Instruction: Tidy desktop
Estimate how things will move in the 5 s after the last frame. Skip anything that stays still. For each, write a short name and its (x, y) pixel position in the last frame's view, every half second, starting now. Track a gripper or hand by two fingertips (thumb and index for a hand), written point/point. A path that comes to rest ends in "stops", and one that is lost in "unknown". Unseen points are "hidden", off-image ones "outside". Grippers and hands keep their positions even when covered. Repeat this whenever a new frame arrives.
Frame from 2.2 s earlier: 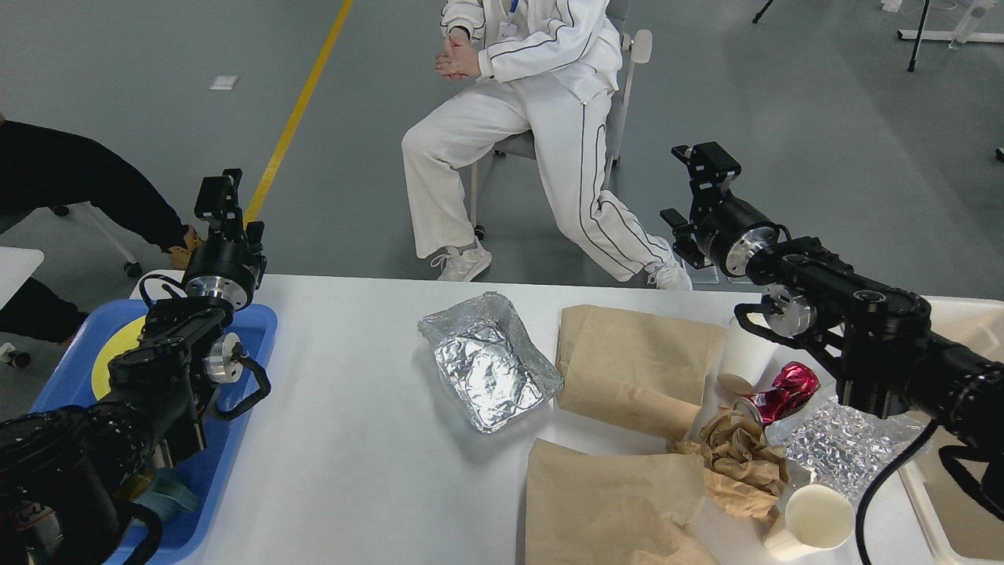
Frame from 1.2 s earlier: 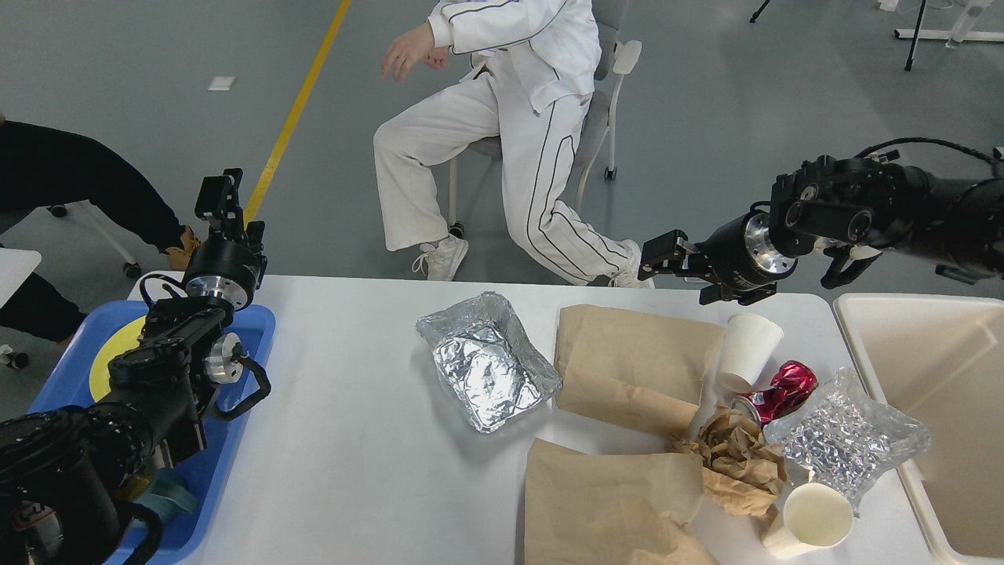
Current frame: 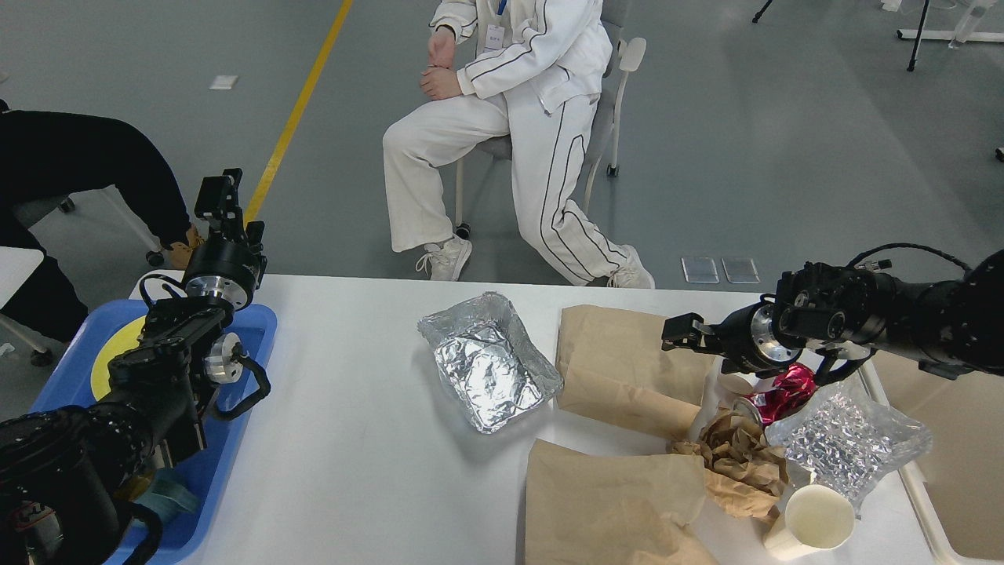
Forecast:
brown paper bag: (635, 370) (635, 370) (625, 357) (655, 266) (717, 153) (887, 226) (976, 377) (971, 498) (966, 540) stops
hand of person in white on the left: (444, 66)/(430, 71) (444, 66)/(430, 71) (444, 66)/(430, 71) (444, 66)/(430, 71) (443, 65)/(429, 70) (457, 61)/(446, 68) (487, 52)/(480, 65) (517, 48)/(511, 63) (540, 48)/(535, 63) (563, 47)/(557, 63) (577, 59)/(570, 74)
hand of person in white on the right: (430, 71)/(420, 85) (430, 71)/(420, 85) (430, 71)/(420, 85) (430, 71)/(420, 85) (429, 69)/(420, 83) (448, 66)/(440, 79) (481, 59)/(472, 73) (516, 53)/(505, 67) (542, 50)/(532, 66) (565, 48)/(555, 66) (578, 60)/(569, 79)
robot's right gripper: (668, 348)/(722, 368) (687, 363)/(687, 363) (677, 347)/(677, 347) (693, 262)/(693, 262) (793, 98)/(793, 98) (994, 206)/(994, 206) outside (995, 365)/outside (776, 219)/(835, 240) (552, 314)/(612, 316) (528, 306)/(595, 302)

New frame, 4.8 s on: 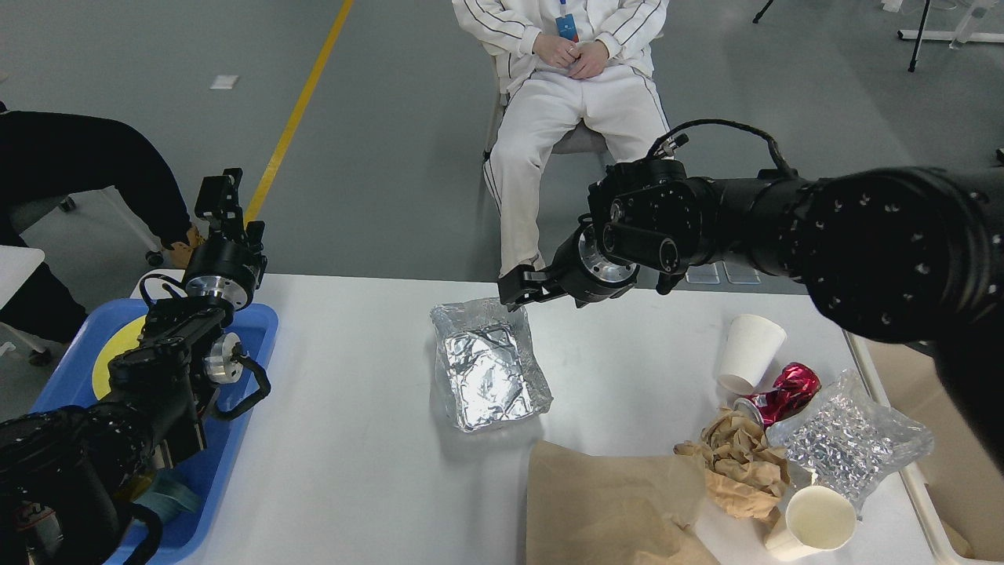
aluminium foil tray: (488, 364) (488, 364) (488, 364) (488, 364) (488, 364) (488, 364) (507, 355) (537, 300) (609, 154) (689, 126) (949, 252)
hand of person in white on the left: (577, 50)/(571, 66) (576, 74)/(567, 88) (566, 95)/(558, 108) (569, 114)/(561, 127) (571, 113)/(564, 125) (529, 108)/(518, 122) (555, 99)/(547, 110) (650, 104)/(644, 116) (700, 107)/(693, 119) (703, 104)/(698, 119) (715, 107)/(709, 125)
hand of person in white on the right: (579, 50)/(569, 69) (576, 79)/(566, 96) (556, 104)/(546, 119) (562, 124)/(553, 138) (567, 126)/(557, 140) (588, 126)/(578, 137) (634, 127)/(626, 140) (722, 118)/(728, 133) (764, 113)/(772, 129) (769, 116)/(773, 132) (742, 103)/(735, 114)
robot's right gripper: (514, 305)/(577, 300) (527, 310)/(594, 305) (519, 376)/(578, 375) (533, 385)/(588, 390) (534, 393)/(582, 395) (543, 389)/(566, 386) (556, 392)/(556, 392) (585, 339)/(585, 339) (654, 207)/(654, 207) (774, 181)/(774, 181) outside

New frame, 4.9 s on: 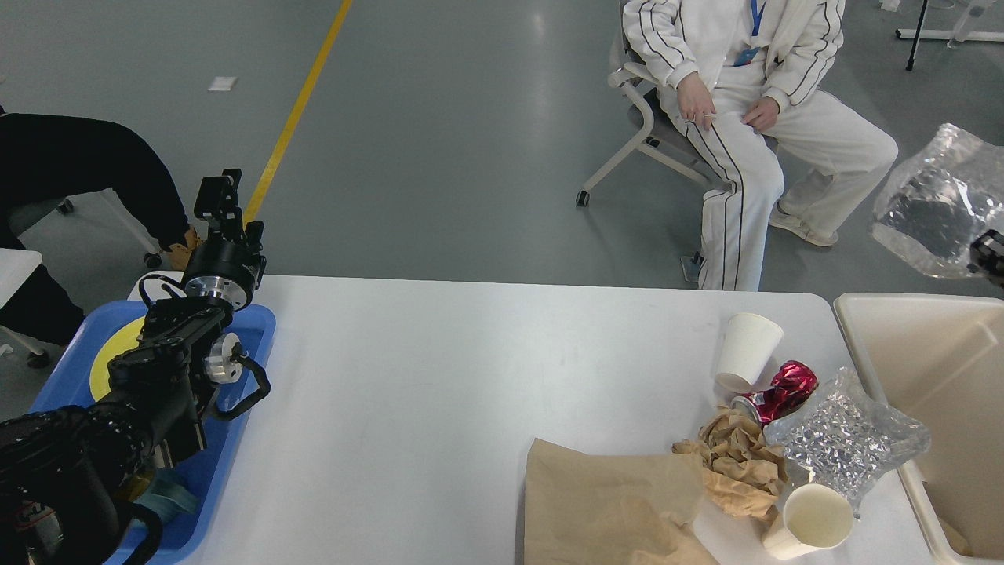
aluminium foil tray: (944, 204) (966, 424) (932, 468) (932, 468) (932, 468) (932, 468) (932, 468) (932, 468) (932, 468) hidden hidden
hand of person in white on the left: (712, 115)/(706, 132) (725, 82)/(720, 101) (693, 87)/(688, 108) (634, 92)/(633, 116) (591, 94)/(594, 122) (581, 99)/(582, 129) stops
hand of person in white on the right: (750, 111)/(744, 122) (715, 71)/(706, 83) (676, 82)/(666, 98) (620, 87)/(611, 104) (580, 89)/(572, 106) (569, 94)/(561, 112) stops
hand of person in black on the right: outside outside outside outside outside outside outside outside outside (23, 121)/(38, 122) (49, 123)/(63, 124)
robot's right gripper: (983, 268)/(983, 268) outside (928, 328)/(980, 372) (695, 252)/(753, 274) (613, 268)/(681, 283) (680, 235)/(756, 252) (721, 311)/(786, 332) (733, 333)/(794, 353) (737, 338)/(792, 358) (734, 343)/(785, 366) (733, 358)/(753, 367)

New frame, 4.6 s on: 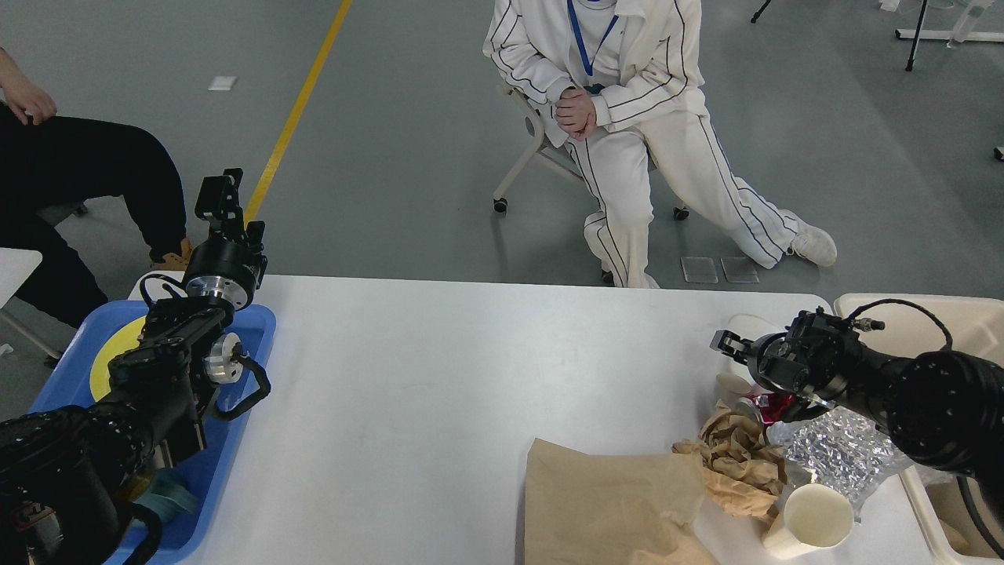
white paper cup: (747, 352) (753, 333) (760, 314) (759, 201) (920, 311) (989, 453) (947, 502) (946, 504) (946, 504) (946, 504) hidden
hand of person in white on the left: (577, 99)/(577, 129) (579, 97)/(579, 127) (582, 96)/(582, 126) (579, 94)/(579, 124) (557, 94)/(557, 124) (550, 95)/(550, 125) (558, 99)/(558, 129) (561, 101)/(561, 130) (545, 93)/(545, 123) (489, 73)/(488, 103) (455, 66)/(455, 94)
hand of person in white on the right: (565, 94)/(557, 111) (567, 93)/(559, 110) (569, 91)/(561, 109) (566, 89)/(559, 107) (544, 90)/(537, 107) (537, 92)/(529, 108) (546, 94)/(538, 111) (550, 96)/(543, 113) (534, 89)/(526, 106) (477, 72)/(471, 87) (444, 62)/(438, 78)
hand of person in black on the right: (23, 121)/(38, 122) (57, 123)/(71, 125) (90, 125)/(104, 127) (119, 132)/(133, 135) (122, 133)/(136, 136) (107, 126)/(121, 130) (64, 109)/(77, 113) (50, 107)/(64, 114) (64, 109)/(77, 114) (93, 132)/(107, 132) (107, 133)/(121, 135)
robot's right gripper: (730, 347)/(780, 369) (735, 361)/(753, 369) (747, 323)/(756, 328) (752, 201)/(760, 210) (913, 247)/(924, 260) outside (915, 277)/(971, 322) (742, 288)/(814, 315) (789, 308)/(863, 344) (851, 453)/(918, 501) (876, 465)/(938, 513)

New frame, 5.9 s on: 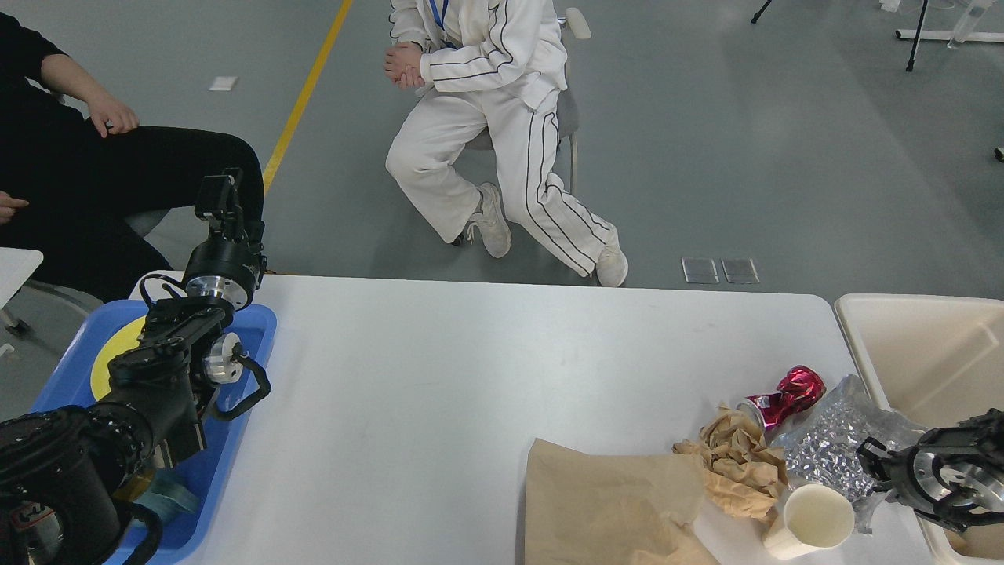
crumpled silver foil sheet: (844, 447) (878, 424) (901, 349) (874, 208) (944, 247) (954, 426) (946, 485) stops
hand of person in white on the left: (403, 52)/(394, 75) (422, 64)/(413, 88) (414, 66)/(405, 89) (398, 62)/(389, 84) (387, 60)/(378, 82) stops
hand of person in white on the right: (392, 50)/(386, 64) (413, 65)/(406, 79) (405, 68)/(397, 82) (390, 64)/(382, 78) (379, 62)/(371, 76) stops
robot's right gripper: (888, 493)/(888, 493) (902, 462)/(902, 462) (966, 398)/(966, 398) (889, 241)/(889, 241) outside outside (981, 264)/outside (709, 204)/(774, 235) (689, 217)/(760, 247) (771, 362)/(832, 398) (767, 369)/(820, 407)

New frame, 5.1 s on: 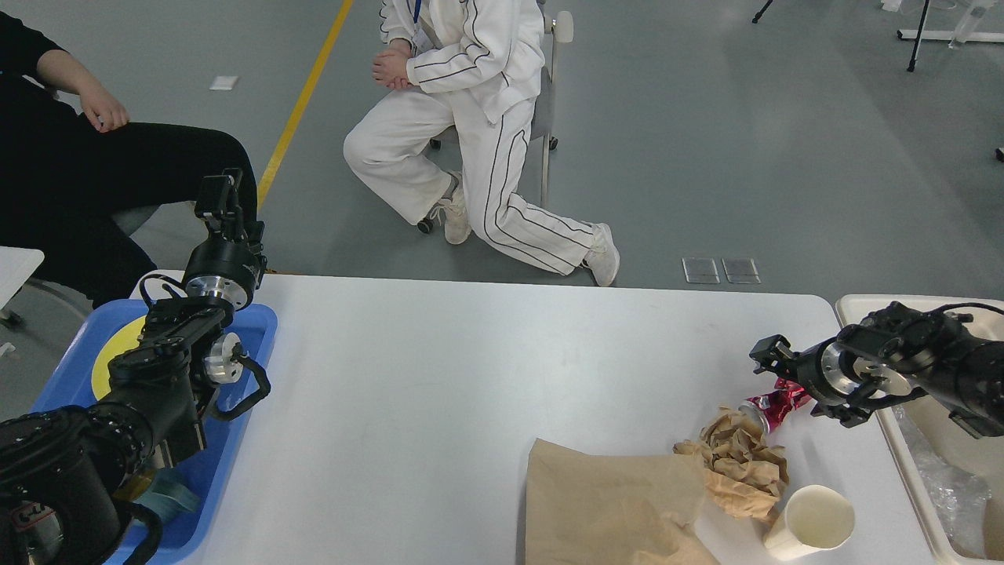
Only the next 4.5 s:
crumpled silver foil sheet: (946, 485) (946, 485) (946, 485) (946, 485) (946, 485) (946, 485) (947, 489) (954, 466) (957, 455) (957, 455)
crushed red can: (781, 397) (780, 397) (775, 396) (779, 381) (799, 216) (910, 247) (935, 425) (915, 443) (905, 432) (905, 432)
hand of person in white on the left: (387, 55)/(378, 77) (386, 55)/(377, 77) (368, 49)/(356, 64) (352, 58)/(340, 72) (373, 62)/(361, 74) stops
hand of person in white on the right: (380, 56)/(372, 71) (378, 56)/(370, 71) (362, 51)/(340, 57) (342, 66)/(323, 83) (357, 76)/(344, 91) stops
robot's right gripper: (760, 370)/(813, 408) (753, 385)/(806, 420) (779, 389)/(791, 397) (779, 387)/(779, 387) (786, 217)/(786, 217) (877, 208)/(884, 215) outside (973, 368)/outside (908, 316)/(973, 374) (898, 391)/(977, 444)

